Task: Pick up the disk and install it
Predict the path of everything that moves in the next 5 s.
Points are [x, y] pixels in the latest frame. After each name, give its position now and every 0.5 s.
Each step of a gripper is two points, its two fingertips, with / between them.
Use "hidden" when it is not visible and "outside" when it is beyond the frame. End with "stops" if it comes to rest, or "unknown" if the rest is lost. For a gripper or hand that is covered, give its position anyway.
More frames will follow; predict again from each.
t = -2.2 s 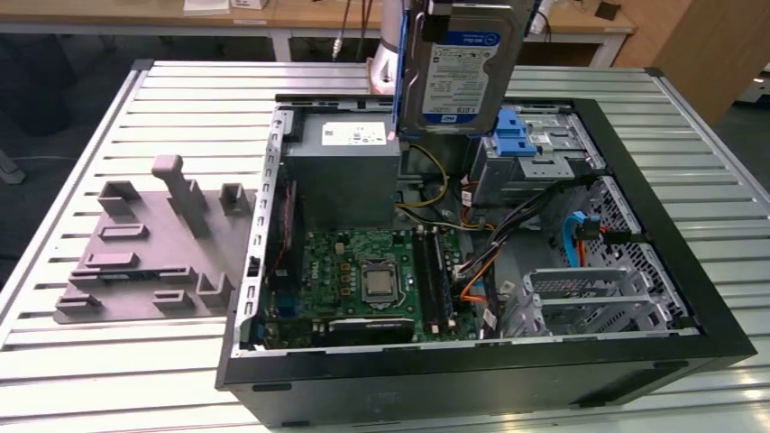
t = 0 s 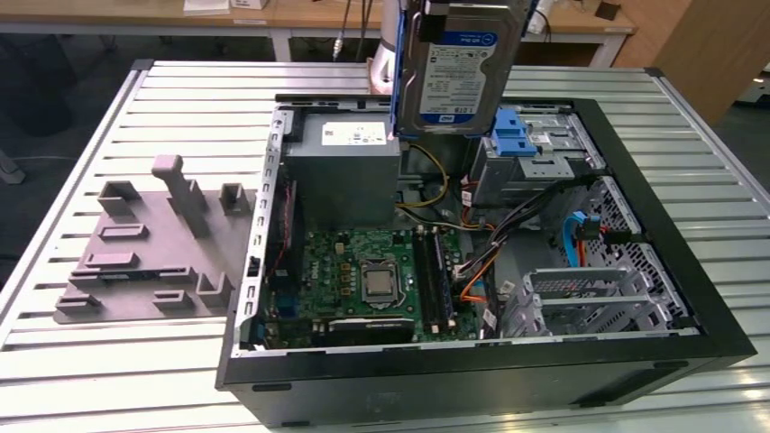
hard disk in blue caddy: [457, 63] [458, 64] [460, 71] [461, 73] [462, 74] [464, 77] [467, 83] [468, 87] [469, 90] stops
gripper: [423, 25]/[427, 40] [423, 25]/[427, 41] [424, 29]/[428, 45] [426, 34]/[430, 50] [426, 35]/[430, 52] [427, 39]/[431, 55] [429, 45]/[433, 62] [429, 47]/[434, 65] [430, 50]/[434, 68] stops

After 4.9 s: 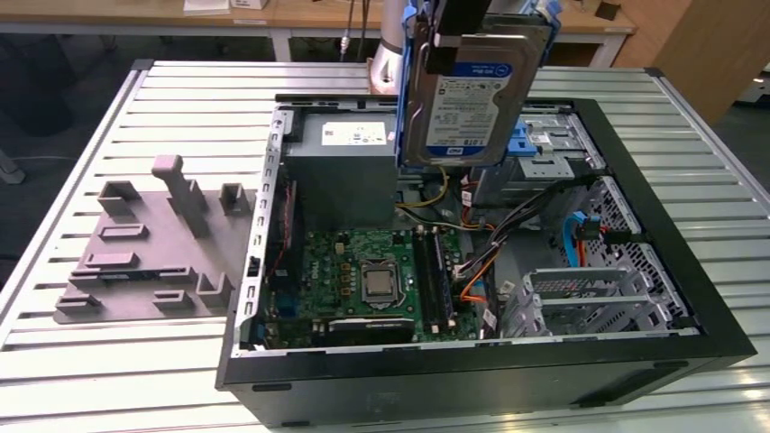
hard disk in blue caddy: [470, 95] [471, 96] [472, 98] [473, 102] [474, 105] [474, 105] [475, 106] stops
gripper: [431, 54]/[435, 72] [431, 55]/[435, 73] [432, 57]/[436, 76] [433, 61]/[437, 80] [433, 64]/[438, 83] [433, 64]/[438, 83] [434, 65]/[438, 85] stops

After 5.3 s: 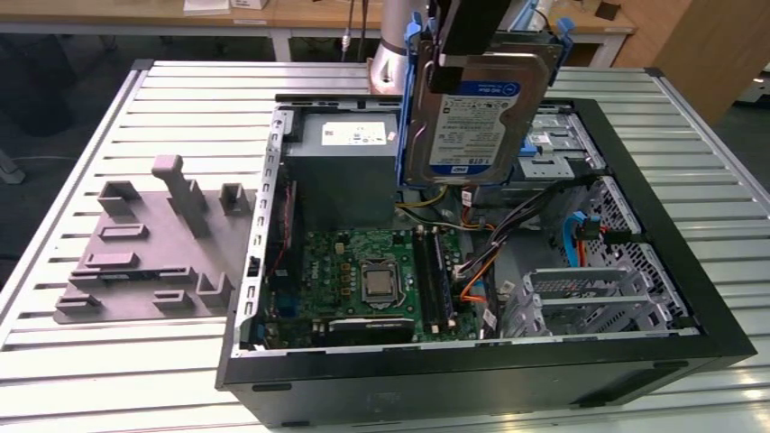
hard disk in blue caddy: [478, 112] [479, 115] [479, 117] [481, 120] [484, 123] [486, 130] [489, 138] [492, 148] [492, 150] [495, 157] [500, 164]
gripper: [435, 71]/[440, 91] [436, 71]/[440, 92] [436, 74]/[441, 95] [437, 79]/[442, 100] [440, 81]/[445, 102] [442, 88]/[446, 109] [444, 99]/[448, 121] [446, 108]/[450, 131] [446, 109]/[451, 133] [447, 116]/[452, 140] [449, 125]/[454, 151]

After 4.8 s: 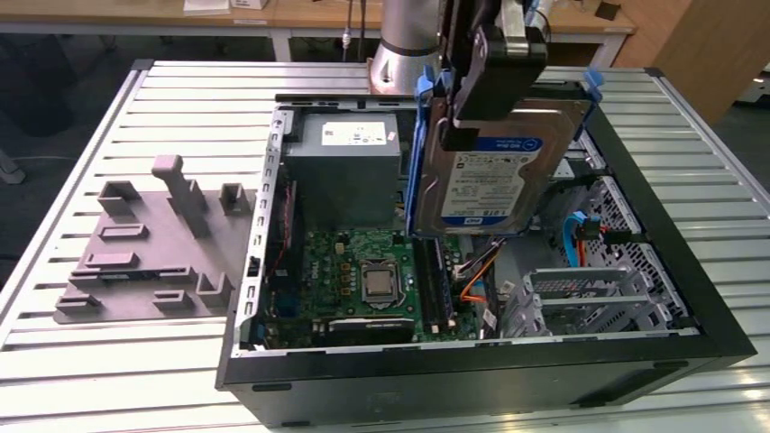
hard disk in blue caddy: [497, 162] [504, 166] [509, 172] [513, 181] [516, 190] [524, 193] [531, 197] [538, 200] [546, 203] [555, 205] [565, 207]
gripper: [449, 122]/[454, 147] [453, 126]/[459, 152] [461, 129]/[467, 155] [463, 140]/[469, 167] [467, 149]/[474, 176] [482, 152]/[489, 180] [491, 156]/[499, 183] [493, 163]/[502, 192] [500, 167]/[508, 196] [508, 170]/[518, 198] [520, 171]/[530, 199]

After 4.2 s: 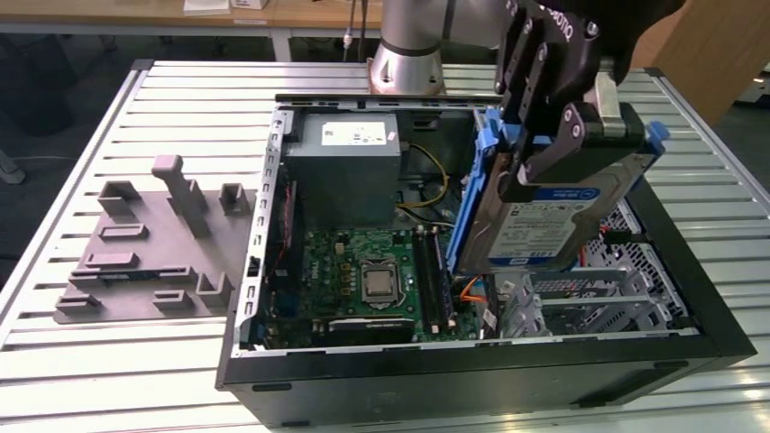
hard disk in blue caddy: [549, 204] [559, 206] [569, 207] [577, 209] [584, 210] [592, 211] [599, 212] [605, 213] [611, 214] [616, 216] [621, 217]
gripper: [503, 168]/[511, 197] [513, 170]/[523, 199] [525, 171]/[535, 200] [532, 172]/[542, 200] [544, 173]/[555, 201] [555, 174]/[566, 202] [557, 175]/[569, 203] [560, 177]/[572, 205] [569, 180]/[582, 208] [576, 181]/[589, 209] [576, 181]/[589, 210]

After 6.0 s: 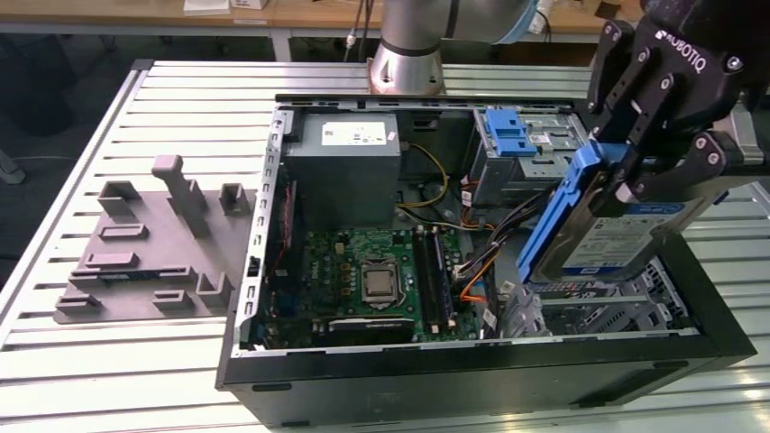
hard disk in blue caddy: [629, 219] [635, 220] [638, 220] [640, 221] [644, 222] [646, 224] [646, 225] [645, 227] [644, 230] stops
gripper: [588, 183]/[602, 211] [595, 185]/[609, 213] [598, 185]/[612, 214] [600, 186]/[614, 214] [604, 187]/[619, 215] [607, 189]/[621, 217] [607, 190]/[622, 218] [606, 193]/[621, 221] [605, 195]/[619, 223] stops

